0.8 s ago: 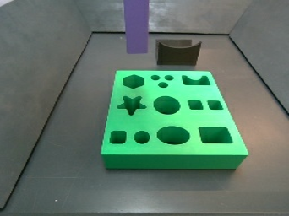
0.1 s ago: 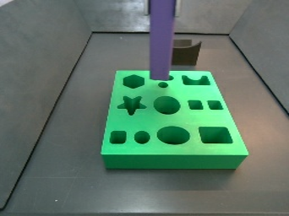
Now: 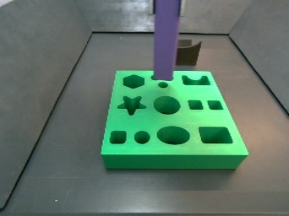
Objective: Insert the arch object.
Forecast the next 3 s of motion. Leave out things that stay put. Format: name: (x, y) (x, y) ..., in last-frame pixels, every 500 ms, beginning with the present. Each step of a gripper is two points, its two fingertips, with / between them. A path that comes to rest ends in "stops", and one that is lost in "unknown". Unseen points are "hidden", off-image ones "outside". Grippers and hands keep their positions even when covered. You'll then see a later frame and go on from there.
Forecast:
purple arch block: (166, 38) (183, 37) (198, 37) (201, 40) (205, 42) (204, 45) (204, 45)
robot gripper: (152, 14)/(182, 16) (169, 14)/(196, 18) (183, 15)/(207, 21) (188, 20)/(204, 27) (193, 24)/(200, 34) (194, 28)/(198, 38) (194, 28)/(197, 38)

